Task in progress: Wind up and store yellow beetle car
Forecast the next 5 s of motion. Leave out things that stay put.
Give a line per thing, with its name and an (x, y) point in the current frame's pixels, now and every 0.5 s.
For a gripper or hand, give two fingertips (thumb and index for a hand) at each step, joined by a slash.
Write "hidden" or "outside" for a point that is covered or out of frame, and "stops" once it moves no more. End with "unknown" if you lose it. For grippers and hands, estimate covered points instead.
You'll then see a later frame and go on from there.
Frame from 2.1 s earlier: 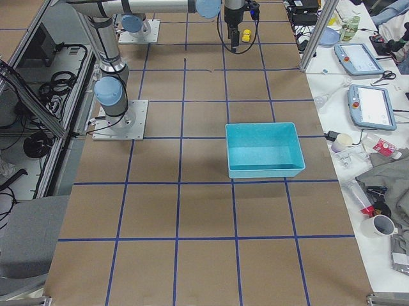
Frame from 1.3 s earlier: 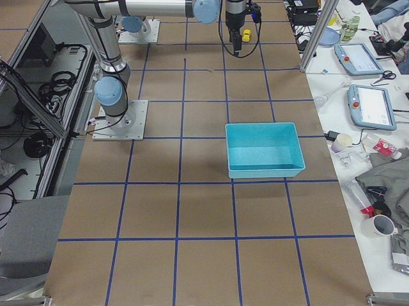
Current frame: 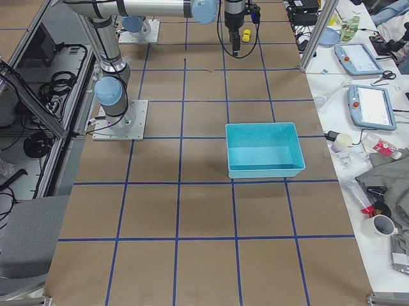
human hand: outside outside outside outside outside outside (403, 142)/(400, 145) outside (398, 148)/(387, 149) (400, 148)/(390, 150) (401, 149)/(393, 150)
robot's left gripper: outside outside outside outside (236, 6)/(246, 11) (237, 19)/(250, 22) (242, 27)/(255, 28) (242, 32)/(255, 33) (244, 34)/(254, 35) (248, 35)/(254, 35) (247, 38)/(253, 37)

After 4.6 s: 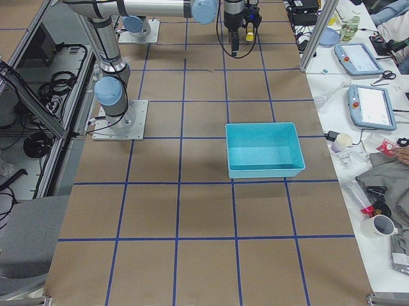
yellow toy beetle car: (249, 34) (248, 39) (248, 42) (248, 44) (248, 42) (248, 40) (247, 37) (246, 33) (245, 30) (246, 34) (246, 39)
clear bottle with red label: (385, 146) (387, 146) (388, 147) (388, 146) (389, 146) (390, 145) (394, 145) (399, 146) (404, 147) stops
robot's left gripper: (248, 34)/(254, 34) (246, 39)/(252, 38) (245, 43)/(251, 42) (246, 45)/(252, 45) (245, 44)/(251, 44) (245, 40)/(251, 40) (245, 38)/(250, 38) (244, 35)/(250, 34) (244, 30)/(249, 30) (243, 27)/(249, 26) (242, 25)/(251, 24)

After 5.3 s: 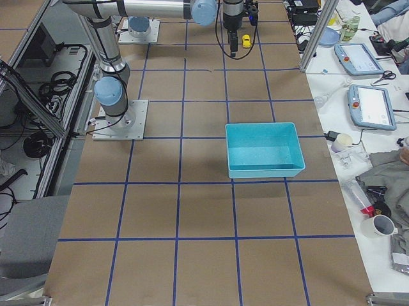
yellow toy beetle car: (246, 41) (248, 72) (250, 104) (251, 119) (251, 119) (251, 119) (251, 119) (251, 119) (252, 119) (254, 117) (257, 115)
robot's left gripper: (242, 22)/(253, 21) (244, 14)/(256, 15) (243, 1)/(253, 6) outside outside outside outside stops
robot's right gripper: (231, 44)/(233, 57) (231, 44)/(233, 57) (231, 44)/(233, 57) (231, 46)/(234, 58) (234, 53)/(243, 64) (239, 75)/(256, 83) (246, 100)/(264, 99) (247, 115)/(263, 111) (247, 118)/(263, 115) (248, 121)/(259, 119) (254, 114)/(261, 113)

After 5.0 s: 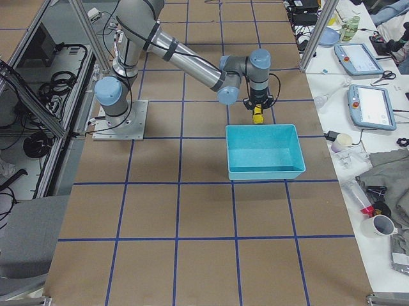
yellow toy beetle car: (258, 115) (262, 121) (264, 131) (261, 146) (259, 153) (257, 154) stops
robot's right gripper: (254, 114)/(261, 113) (260, 111)/(268, 111) (258, 136)/(267, 136) (257, 150)/(265, 150) (253, 151)/(261, 151) (250, 143)/(270, 144) (248, 102)/(267, 106) (242, 66)/(256, 74) (232, 46)/(237, 57) (232, 41)/(233, 54) (230, 40)/(231, 52)

